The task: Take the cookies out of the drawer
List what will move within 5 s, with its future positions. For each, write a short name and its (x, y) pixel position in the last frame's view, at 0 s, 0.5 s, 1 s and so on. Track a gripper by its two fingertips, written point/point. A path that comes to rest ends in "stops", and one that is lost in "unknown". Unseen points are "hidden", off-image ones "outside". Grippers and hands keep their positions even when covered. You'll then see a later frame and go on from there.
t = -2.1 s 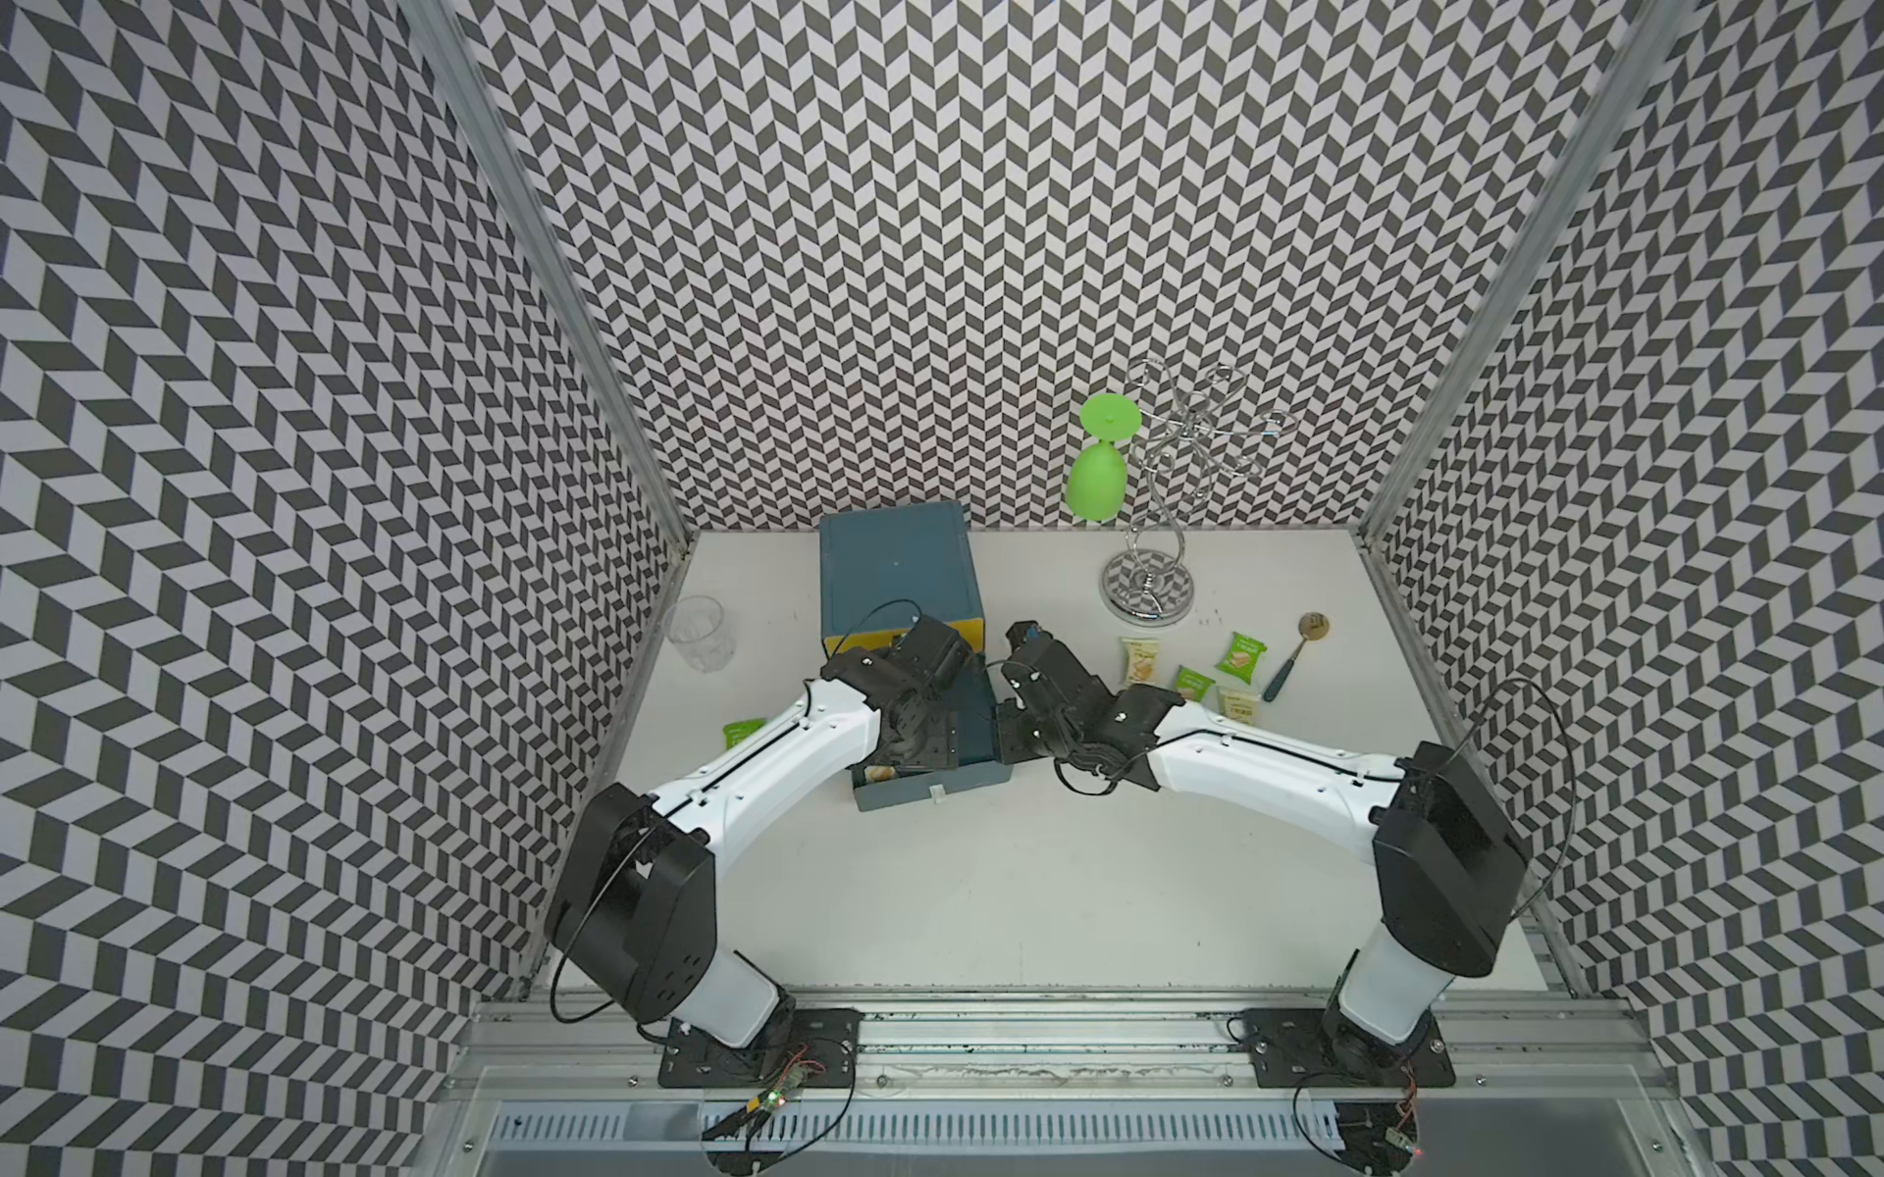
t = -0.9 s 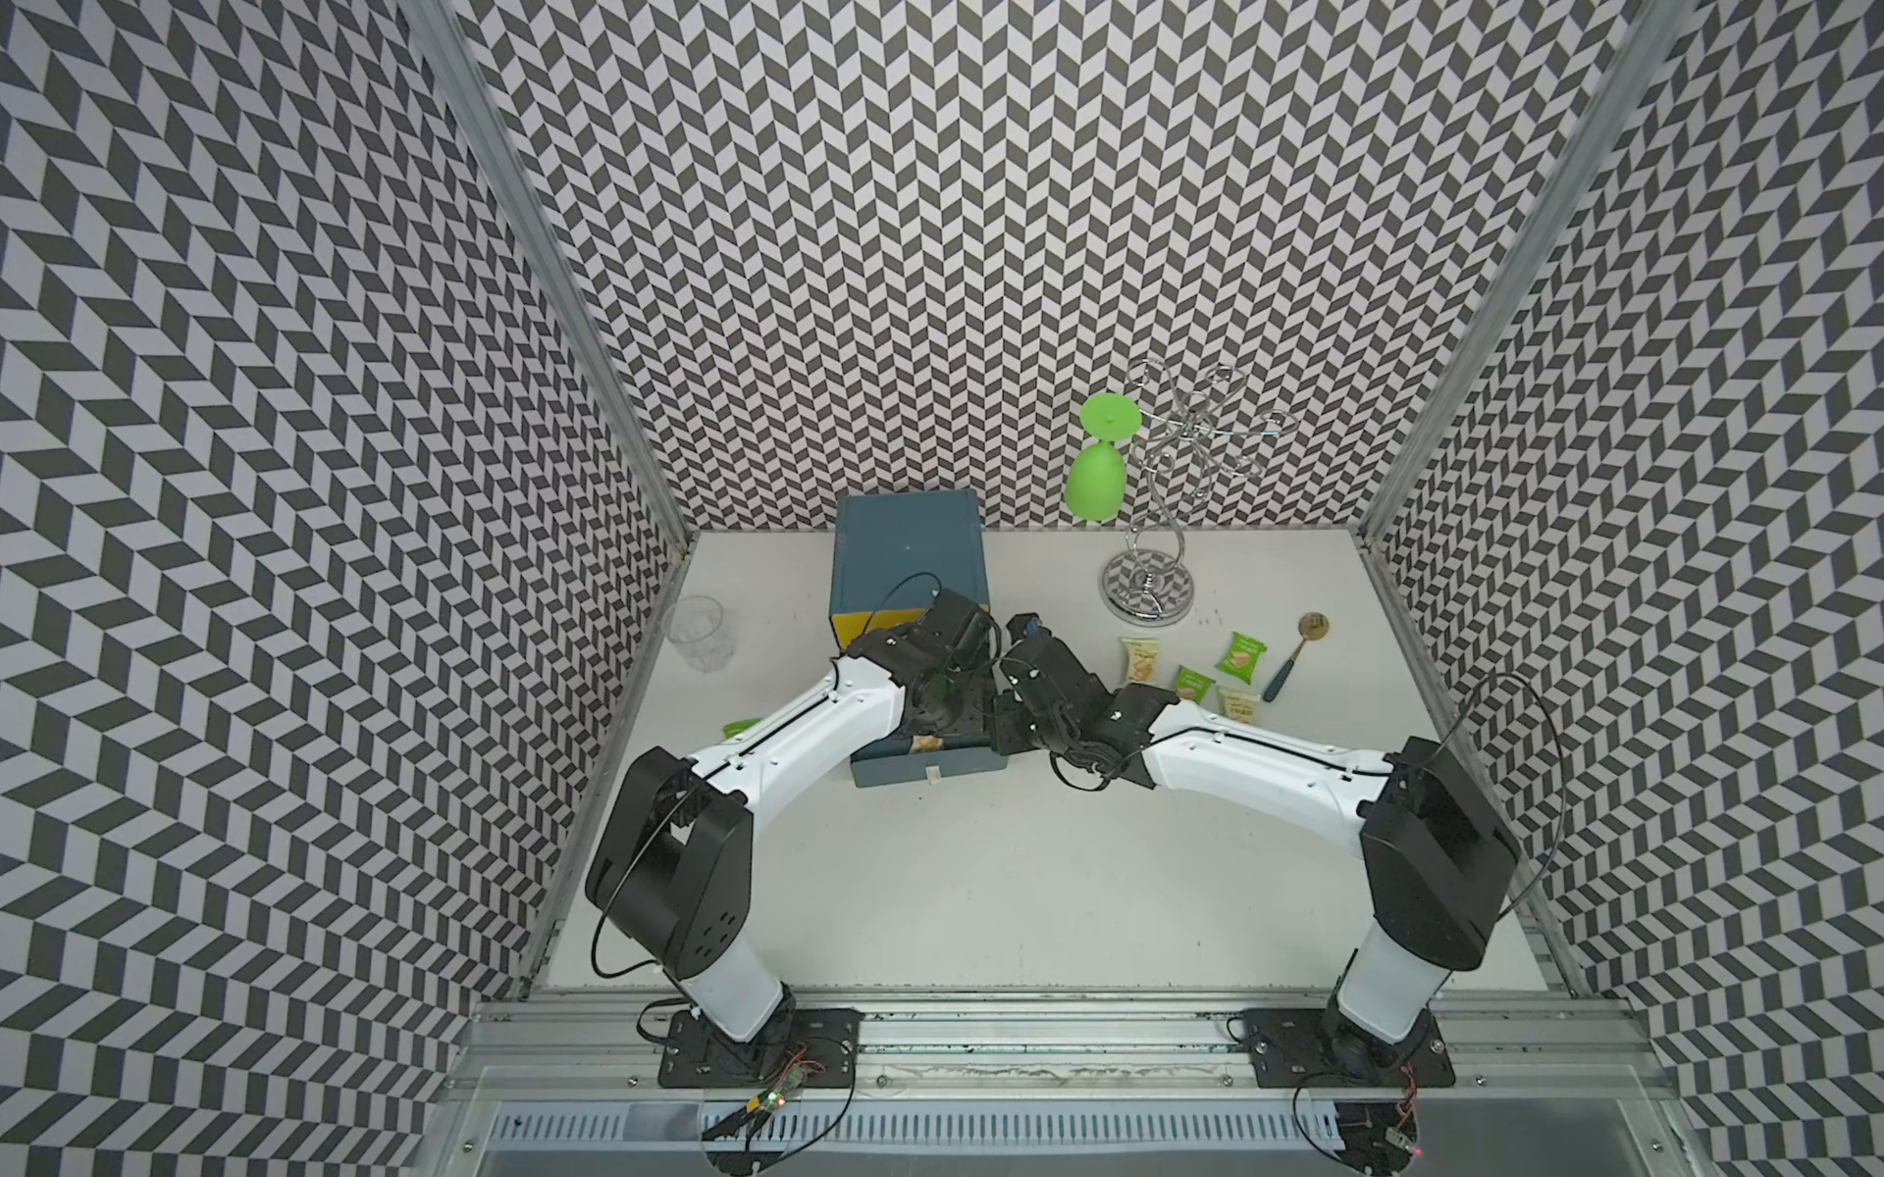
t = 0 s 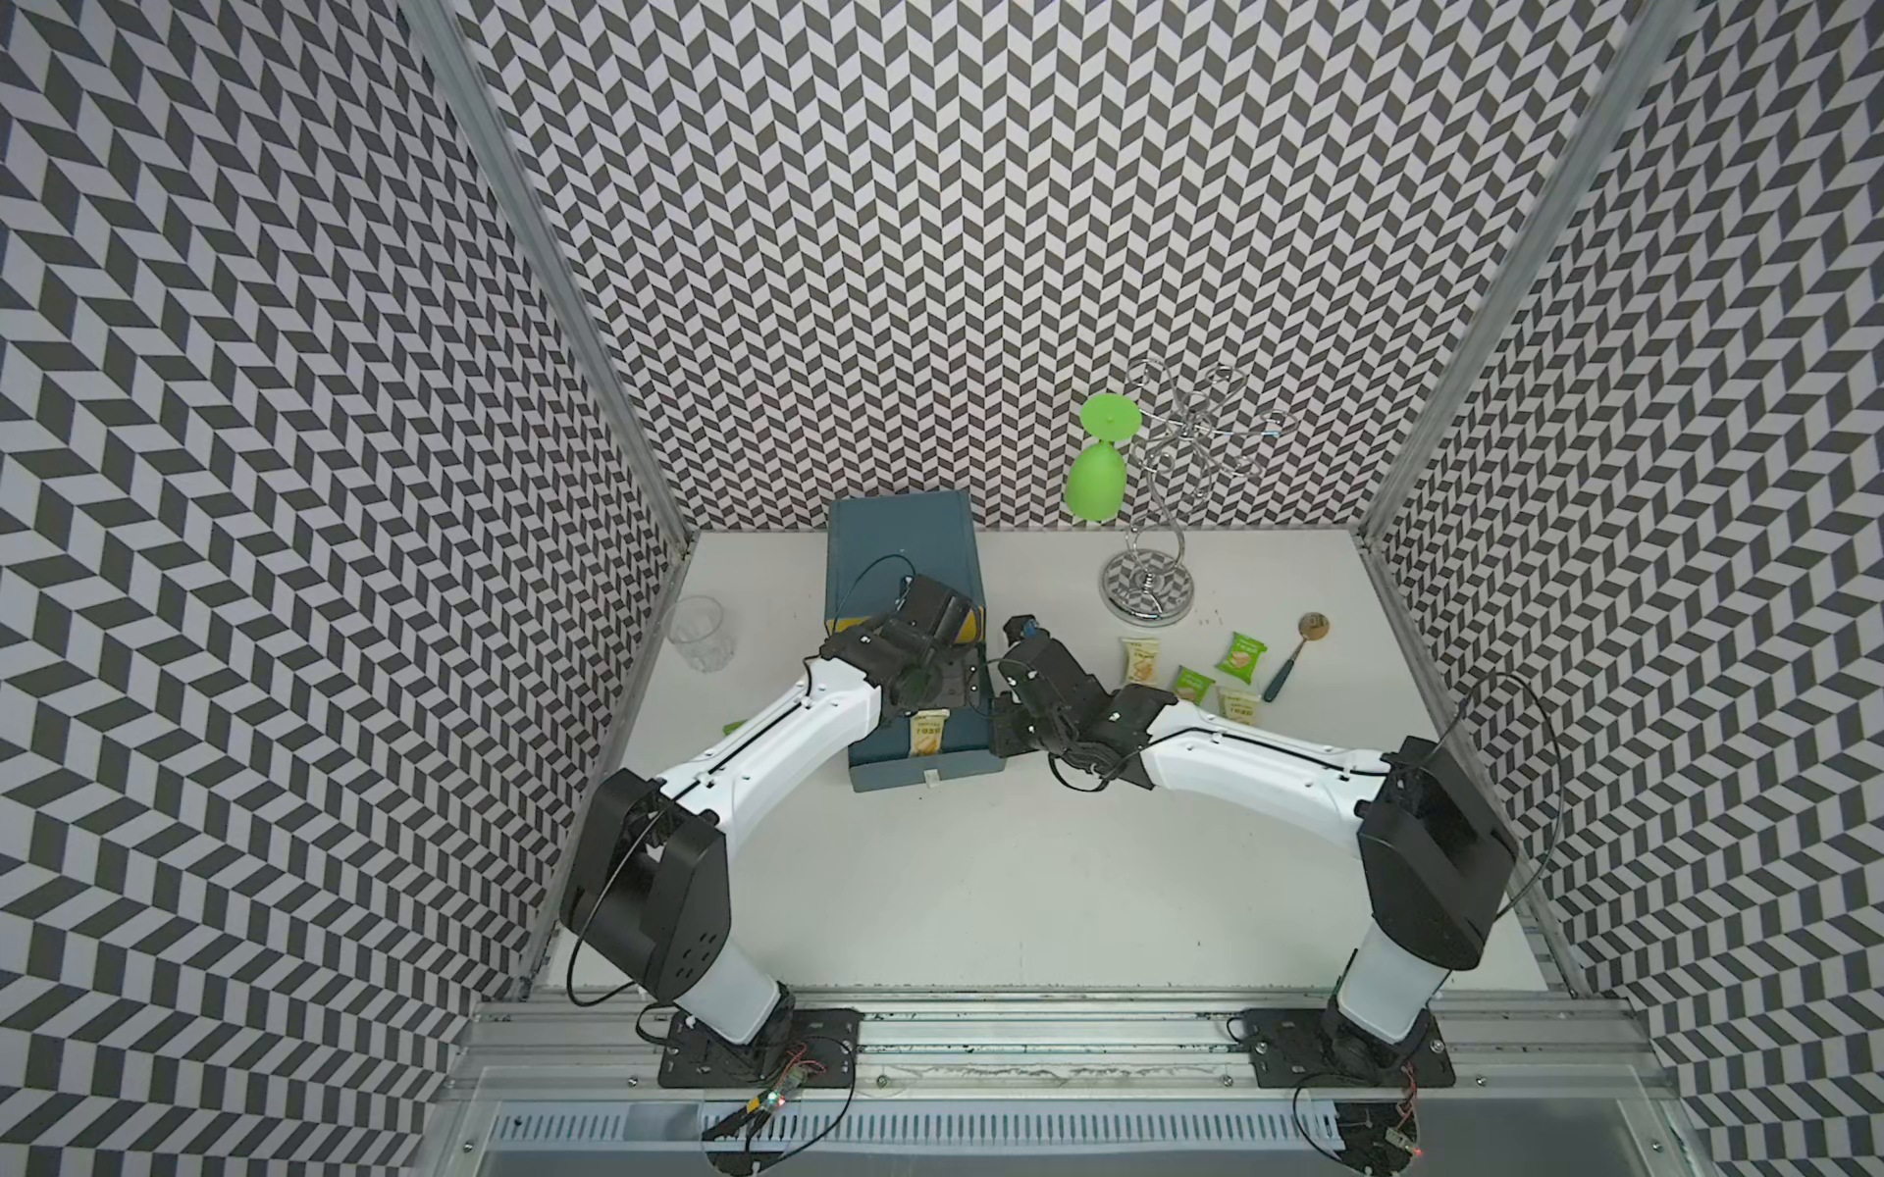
yellow cookie packet: (927, 730) (924, 736) hidden hidden hidden (918, 739) (904, 706) (907, 691) hidden hidden hidden
robot's left gripper: (896, 687)/(963, 683) (890, 705)/(959, 698) (891, 732)/(958, 727) (896, 742)/(960, 738) (908, 735)/(942, 733) (905, 719)/(934, 718) (876, 659)/(911, 653) (743, 653)/(780, 638) (889, 723)/(956, 719) (879, 719)/(945, 714) (880, 696)/(937, 692)

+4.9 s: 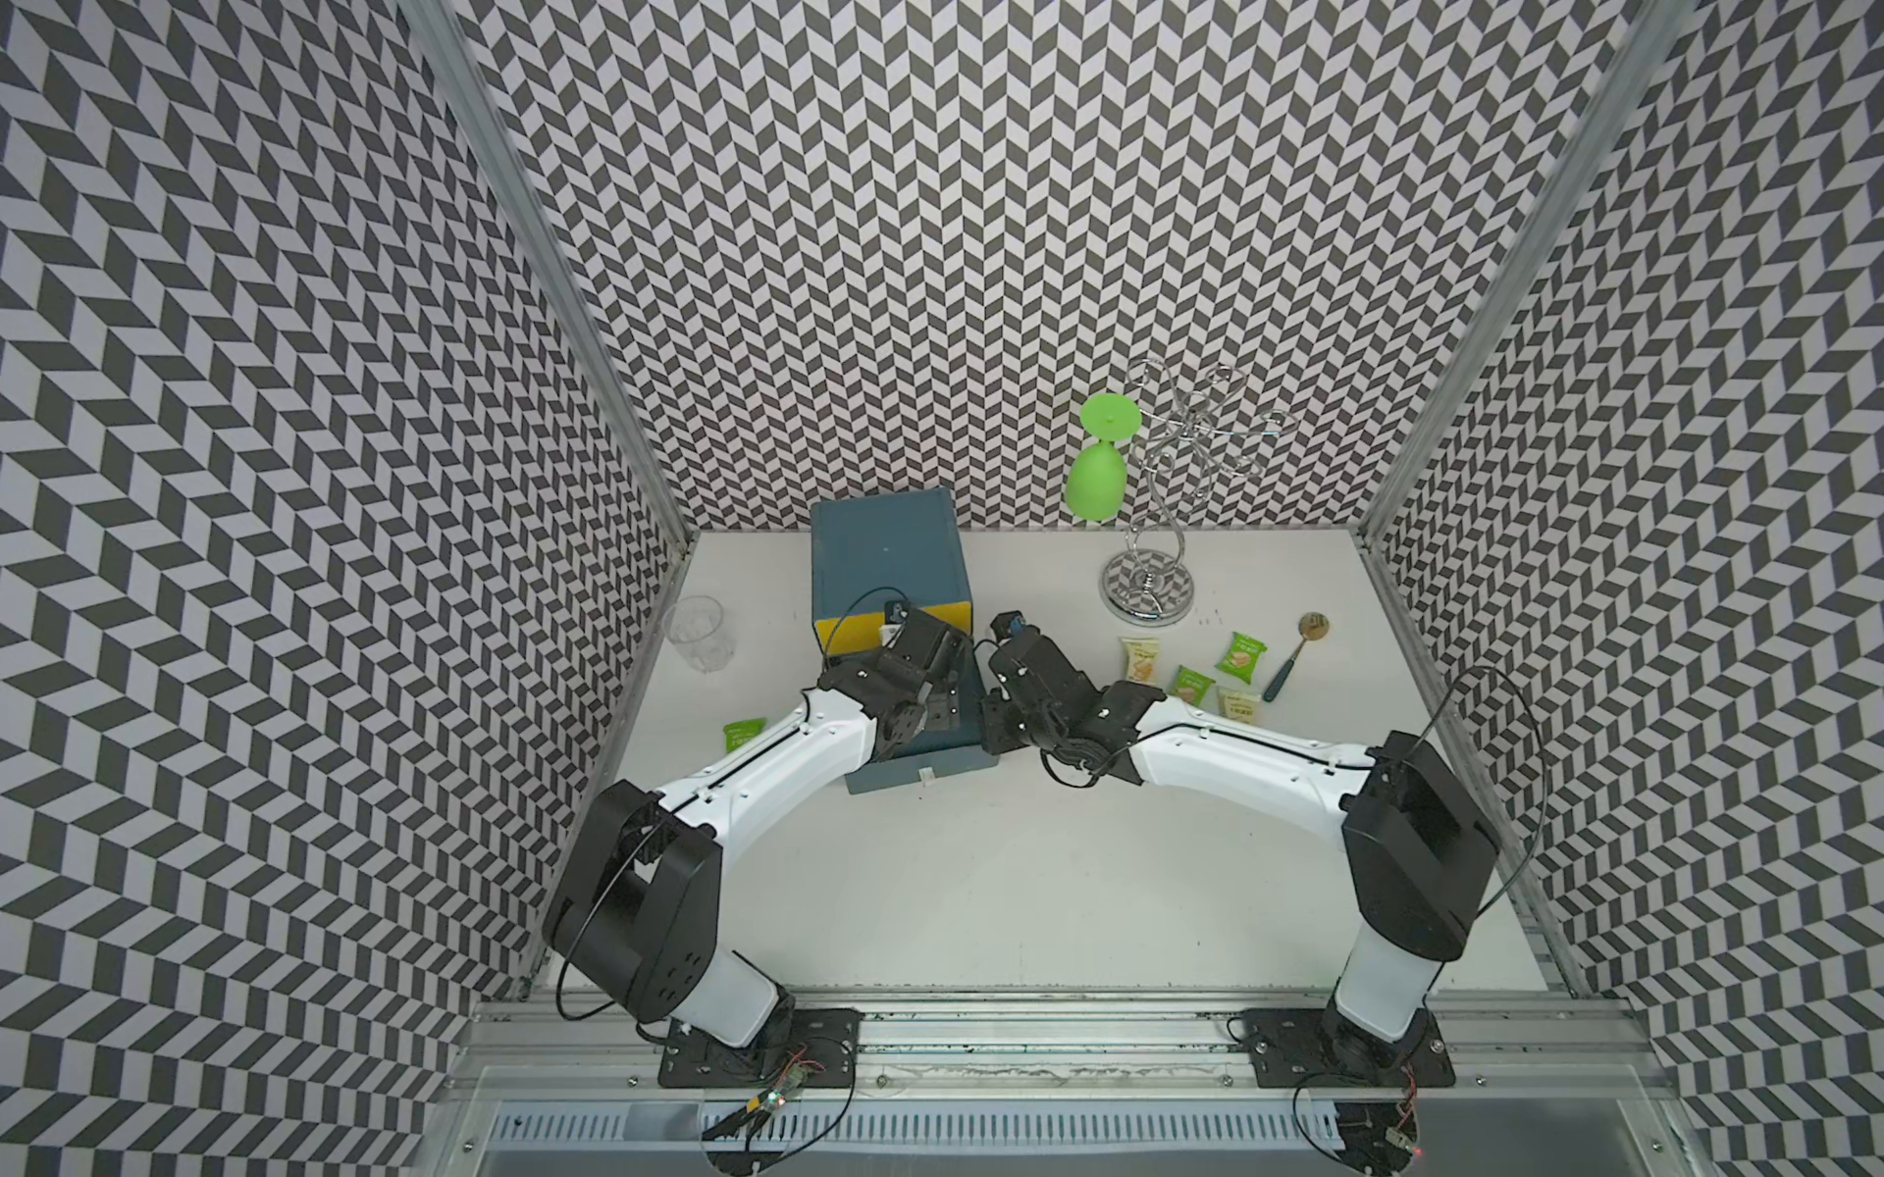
robot's left gripper: (877, 699)/(938, 695) (892, 691)/(932, 689) (872, 701)/(932, 697) (869, 709)/(926, 711) (874, 706)/(934, 708) (889, 699)/(930, 701) (890, 676)/(925, 675) (875, 674)/(910, 670) (794, 675)/(832, 663) (729, 709)/(765, 692) (753, 741)/(784, 724)

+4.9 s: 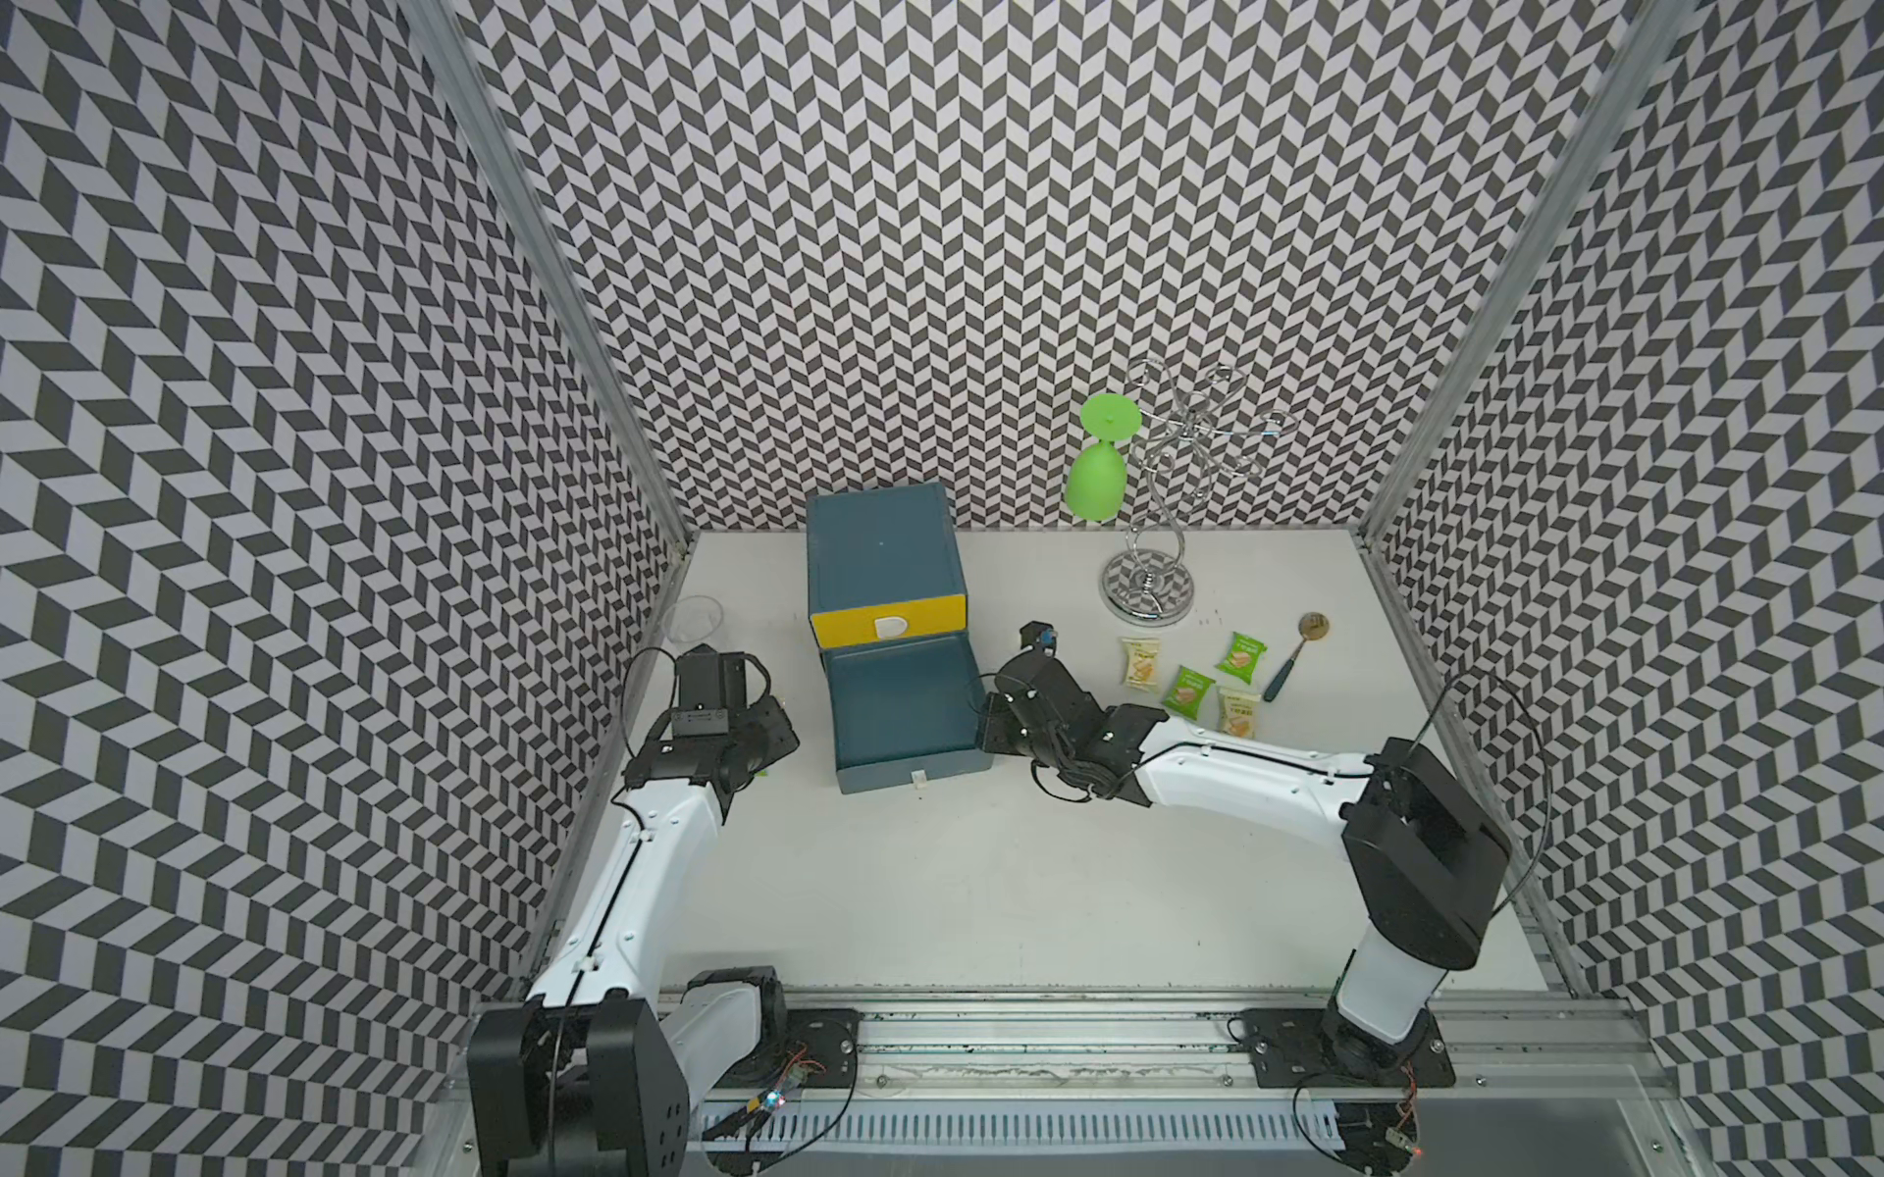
robot's left gripper: (750, 739)/(781, 722) (771, 760)/(805, 739) (740, 660)/(793, 624) (806, 548)/(867, 529) (818, 571)/(870, 559) stops
robot's right gripper: (985, 709)/(989, 710) (986, 709)/(989, 710) (987, 706)/(991, 707) (987, 706)/(990, 706) (988, 702)/(991, 703) (985, 701)/(988, 702) (977, 695)/(986, 696) (965, 668)/(998, 674) (983, 741)/(986, 740) (965, 819)/(967, 818) (951, 750)/(954, 749)

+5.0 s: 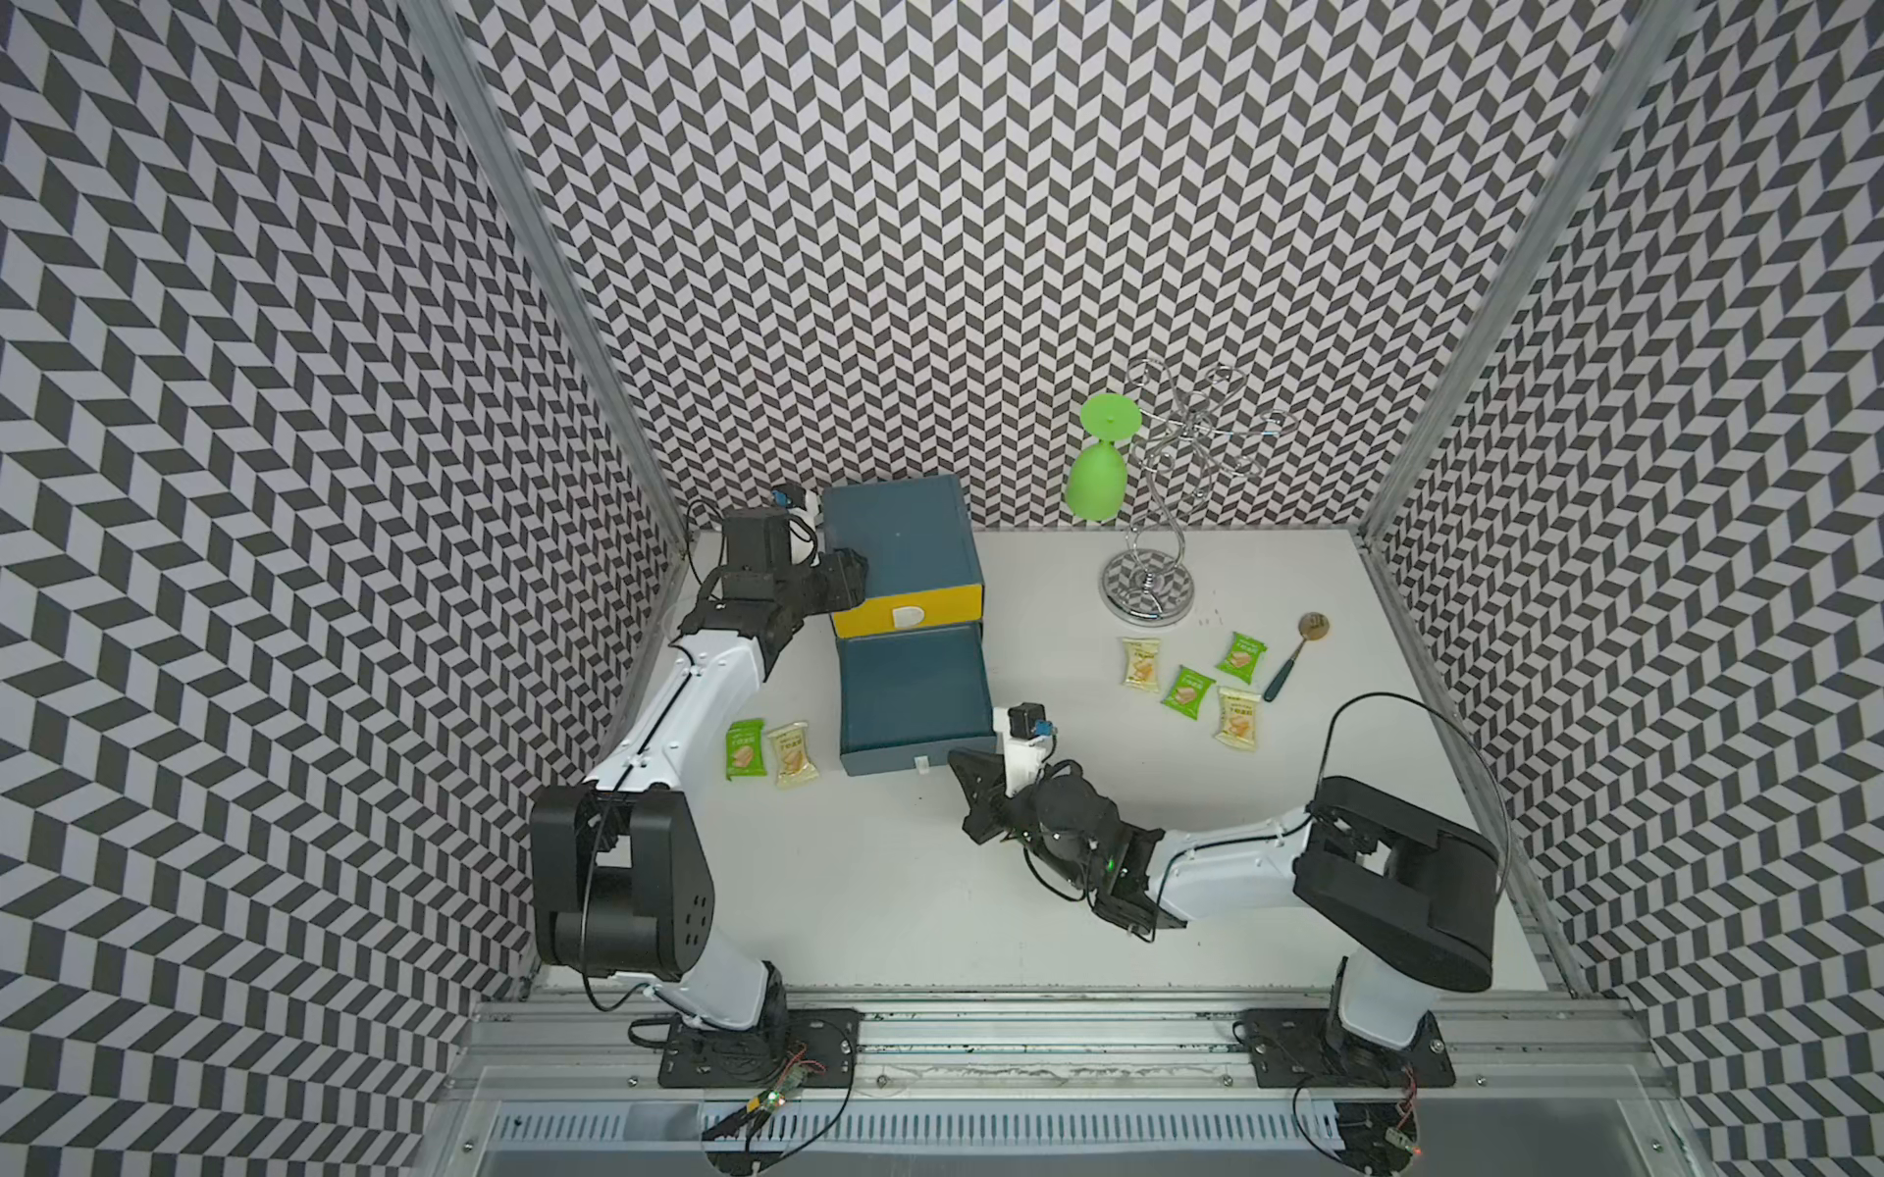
teal and yellow drawer cabinet: (904, 577) (910, 577) (910, 577) (914, 577) (920, 577) (929, 579) stops
teal drawer with white tab: (915, 700) (924, 697) (927, 697) (927, 671) (927, 636) (933, 613) stops
robot's right gripper: (951, 755)/(954, 754) (951, 741)/(953, 740) (957, 769)/(959, 768) (946, 722)/(948, 721) (935, 674)/(937, 674) (925, 641)/(927, 641) (938, 685)/(957, 685) (952, 719)/(972, 732) (946, 688)/(958, 705) (946, 673)/(954, 689) (951, 669)/(954, 676)

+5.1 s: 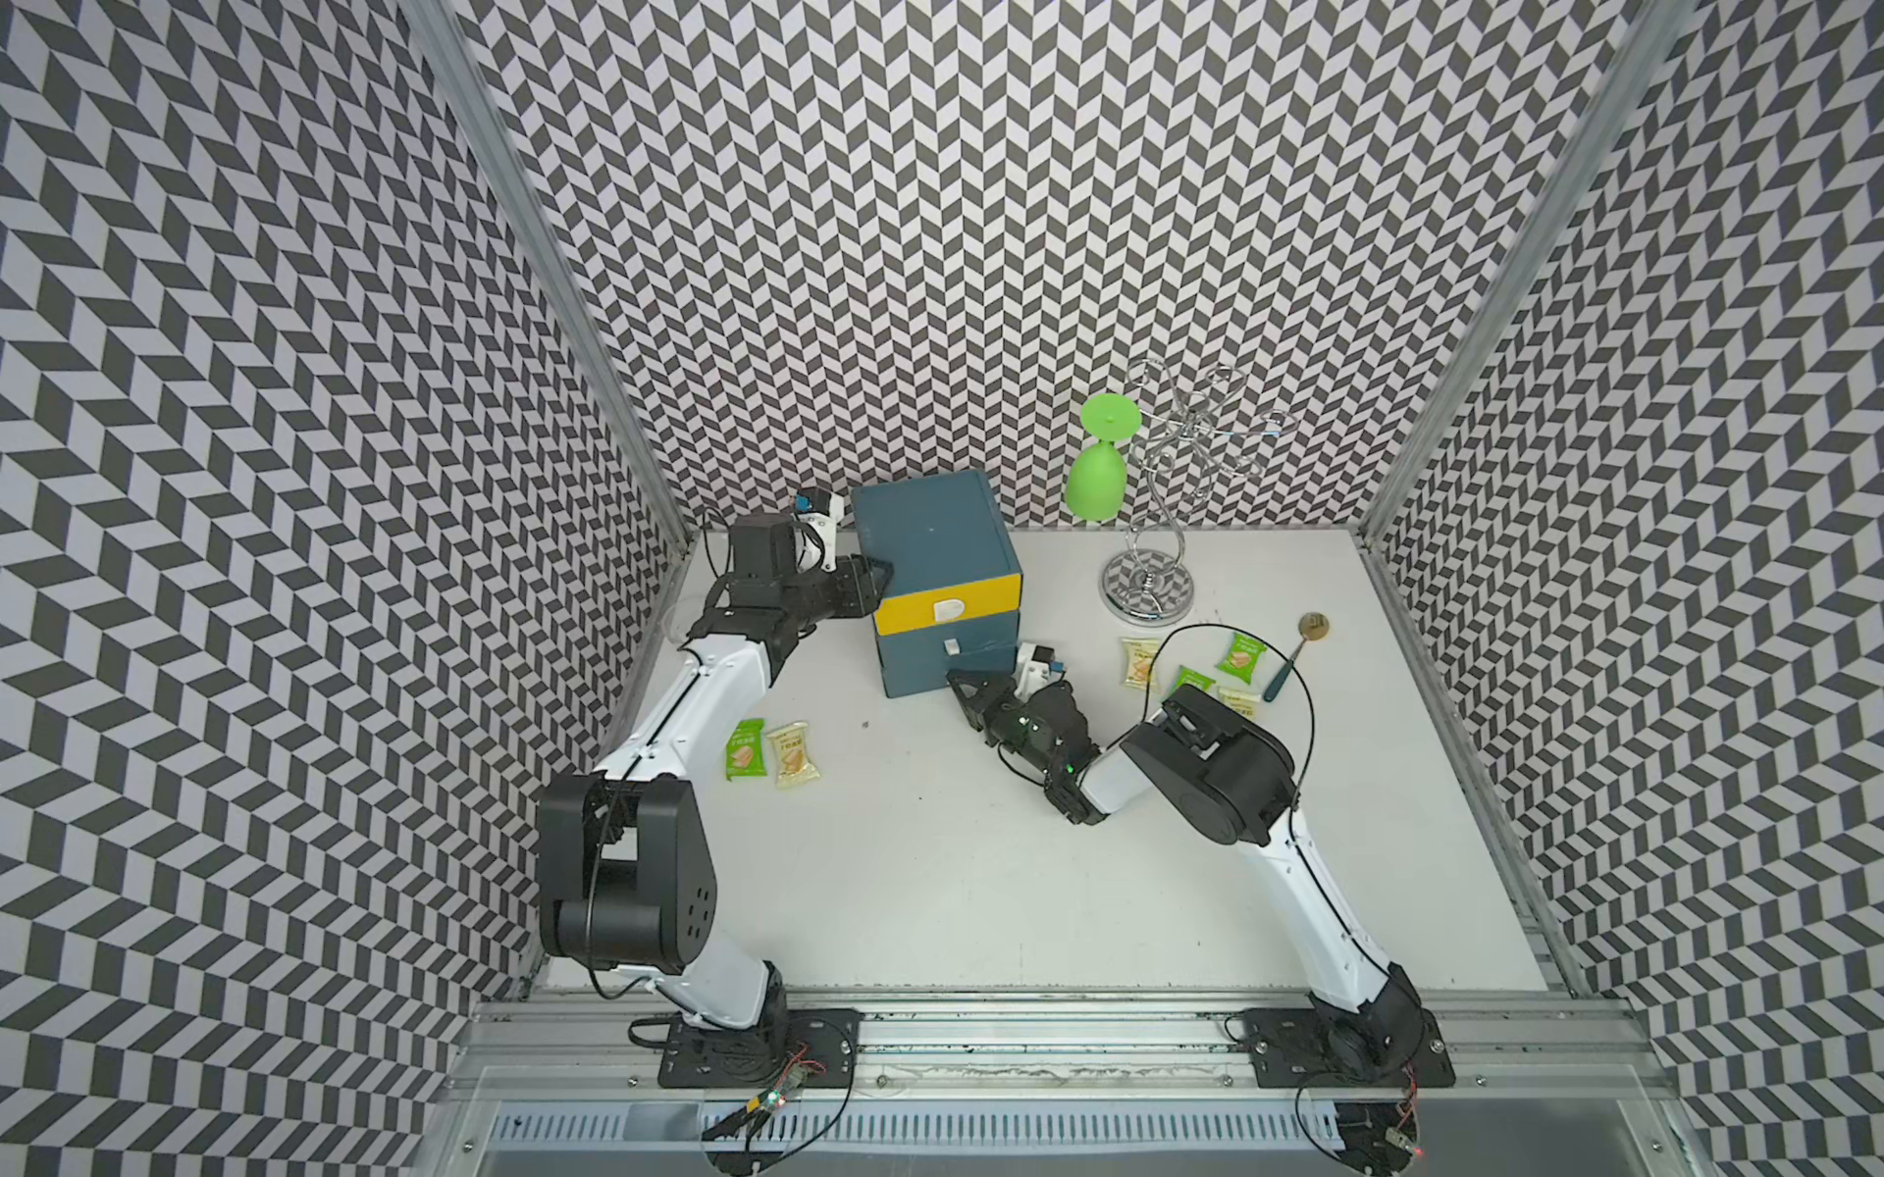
teal drawer with white tab: (945, 639) (960, 644) (971, 689) (974, 711) (976, 733) (977, 751) stops
black cookie packet: hidden hidden (998, 700) (1000, 726) (1002, 751) (1004, 771) stops
robot's left gripper: (867, 574)/(895, 573) (880, 580)/(907, 579) (886, 583)/(913, 583) (888, 586)/(915, 584) (887, 589)/(914, 588) (886, 591)/(915, 590) (870, 600)/(924, 594) (820, 594)/(883, 594) (858, 762)/(900, 754) (884, 779)/(922, 772) (898, 788)/(921, 783)
robot's right gripper: (952, 671)/(953, 674) (967, 688)/(967, 690) (981, 736)/(981, 737) (991, 783)/(991, 785) (980, 803)/(981, 805) (985, 814)/(985, 816) (989, 803)/(996, 821) (987, 764)/(1004, 774) (932, 706)/(969, 694) (959, 747)/(996, 730) (967, 755)/(1003, 738)

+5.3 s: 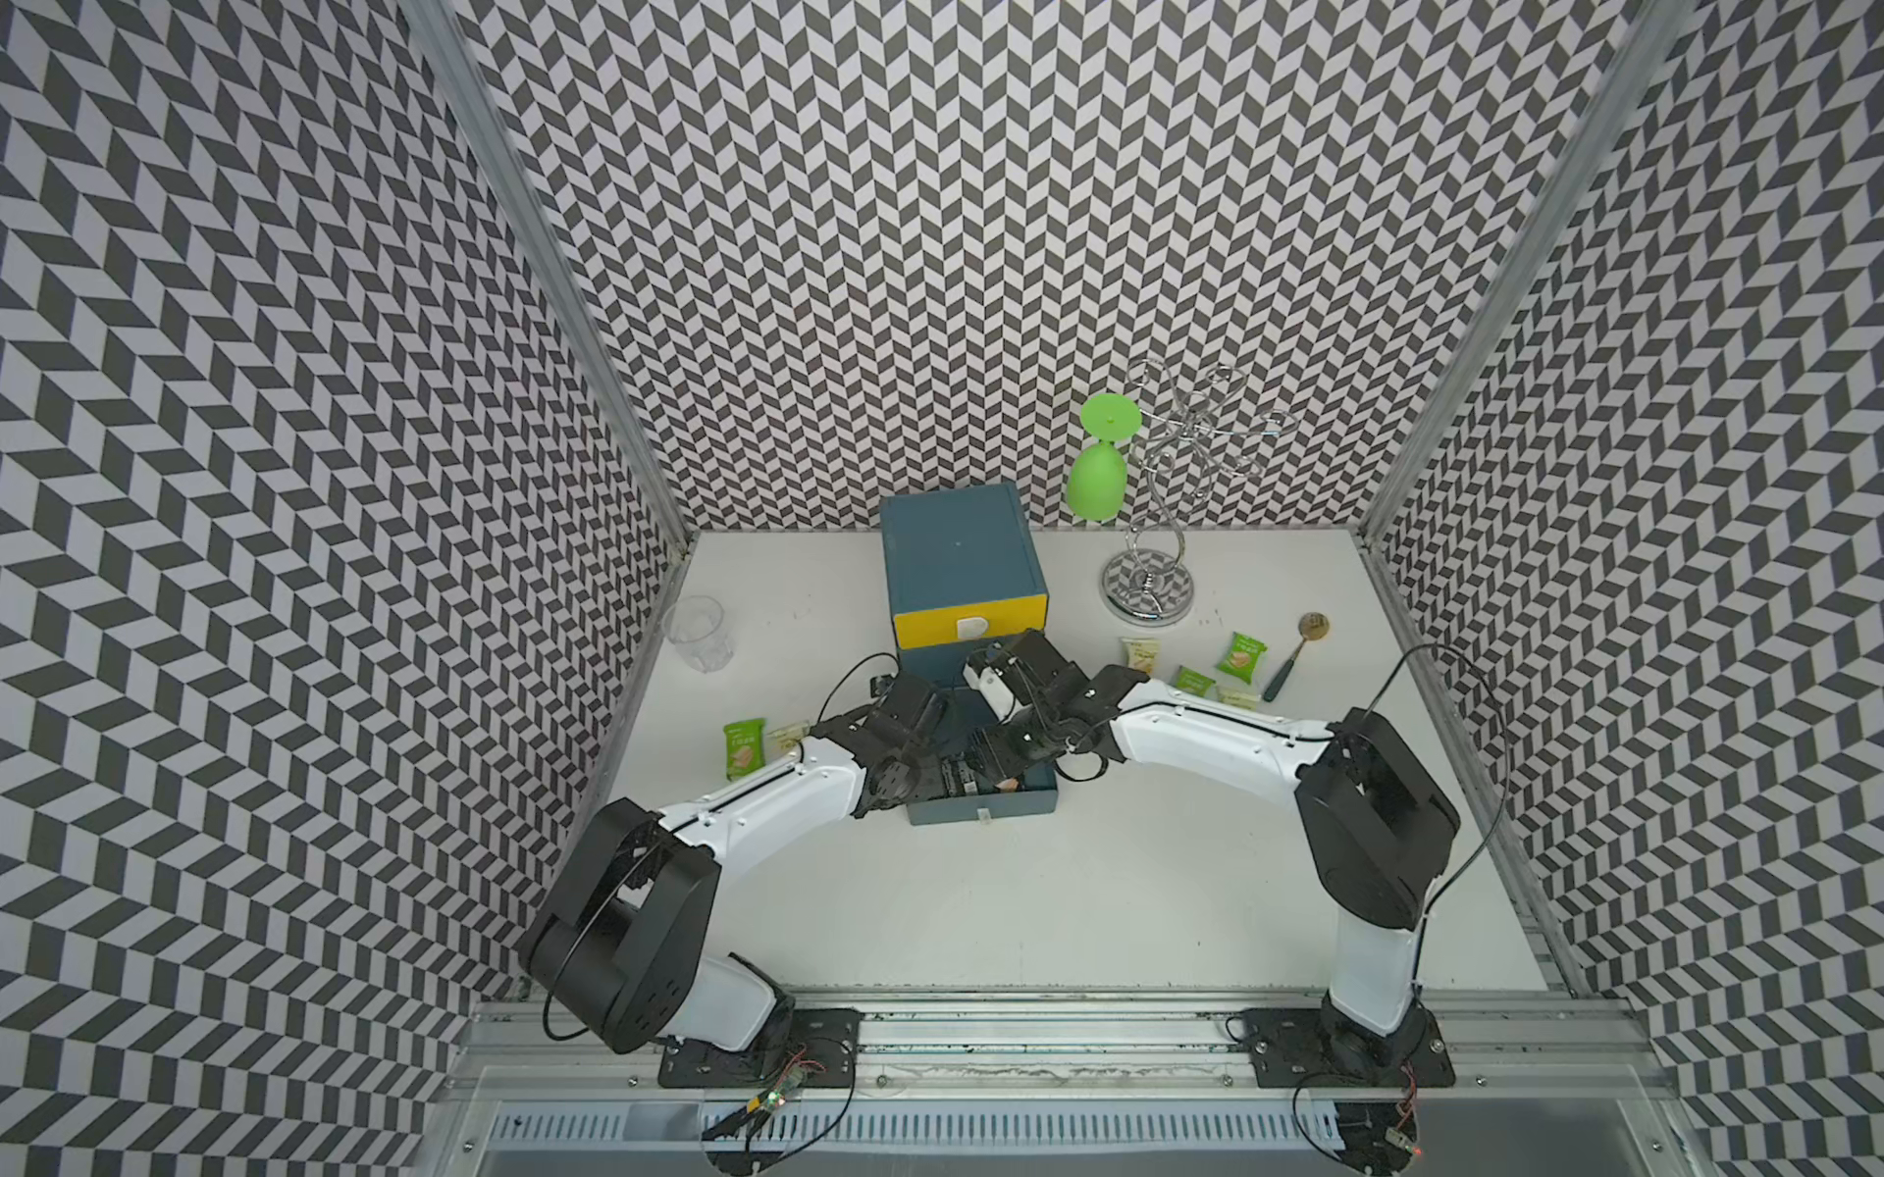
robot's right gripper: (967, 762)/(1002, 744) (964, 767)/(1001, 747) (970, 770)/(1009, 750) (975, 766)/(1009, 747) (979, 749)/(990, 744) (986, 746)/(988, 745) (990, 743)/(1025, 728) (1001, 763)/(1039, 746) (995, 769)/(1033, 750) (1011, 758)/(1031, 749) (1011, 734)/(1029, 726)

